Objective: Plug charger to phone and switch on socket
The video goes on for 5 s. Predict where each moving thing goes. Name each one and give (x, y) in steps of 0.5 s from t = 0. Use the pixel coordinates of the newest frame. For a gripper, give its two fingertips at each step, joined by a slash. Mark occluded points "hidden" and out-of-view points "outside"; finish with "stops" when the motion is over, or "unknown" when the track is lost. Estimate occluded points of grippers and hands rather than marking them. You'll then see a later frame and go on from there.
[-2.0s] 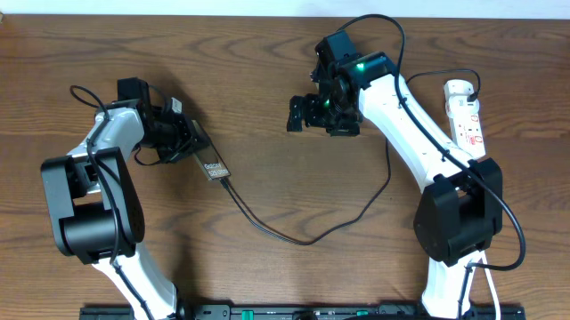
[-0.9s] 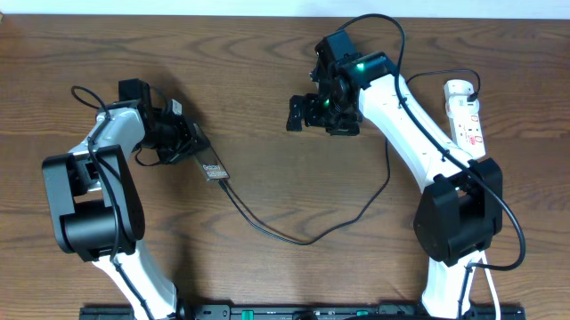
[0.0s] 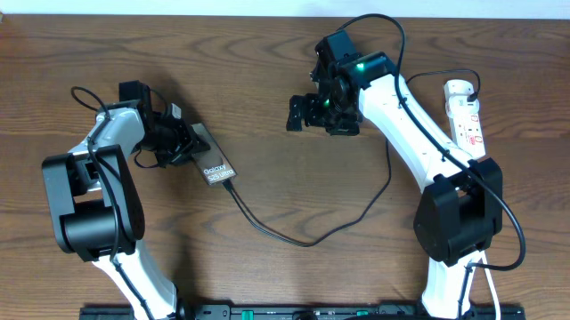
robot's left gripper: (200, 154)/(207, 148) (200, 158)/(209, 150) (201, 161)/(210, 153) (201, 164)/(210, 156) (199, 170)/(210, 161) (179, 145)/(202, 130) (177, 145)/(201, 129) stops
robot's right gripper: (289, 127)/(328, 131) (289, 127)/(328, 131) (289, 127)/(328, 131) (289, 127)/(328, 131) (290, 128)/(329, 132) (324, 120)/(364, 128) (396, 89)/(433, 110) (425, 77)/(460, 102) (429, 90)/(468, 109) (449, 92)/(486, 109) (436, 103)/(469, 118)

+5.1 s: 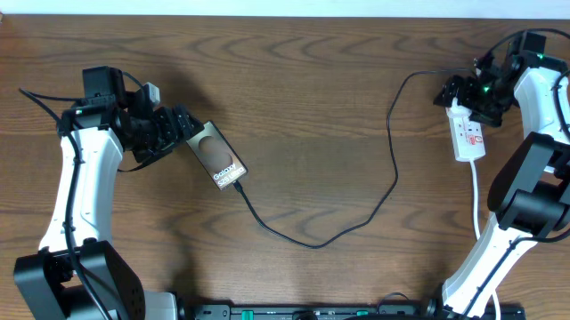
robot's left gripper: (173, 145)/(201, 128) (173, 145)/(201, 128) (173, 145)/(201, 128) (173, 145)/(201, 128) (173, 145)/(201, 127) (153, 150)/(186, 132) (127, 137)/(166, 119) (127, 137)/(166, 119) (126, 137)/(165, 120) (151, 158)/(192, 149) (144, 152)/(187, 152)
robot's right gripper: (437, 100)/(470, 115) (443, 97)/(478, 111) (441, 102)/(474, 117) (441, 103)/(474, 119) (473, 79)/(515, 97) (436, 58)/(488, 68) (379, 61)/(435, 59) stops

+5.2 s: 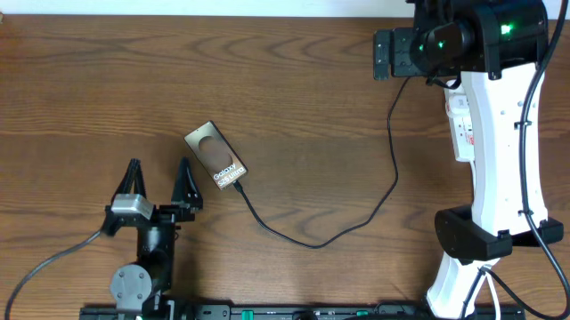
robot's left gripper: (140, 161)/(182, 160) (140, 173)/(181, 169) (154, 184)/(193, 179) stops
robot's right gripper: (377, 61)/(433, 60) (377, 61)/(433, 60) (377, 61)/(433, 60) (377, 61)/(433, 60) (377, 61)/(433, 60) (378, 61)/(434, 59) (377, 41)/(434, 40) (381, 37)/(437, 32) (397, 130)/(452, 120) (412, 173)/(463, 169) (419, 183)/(470, 181)

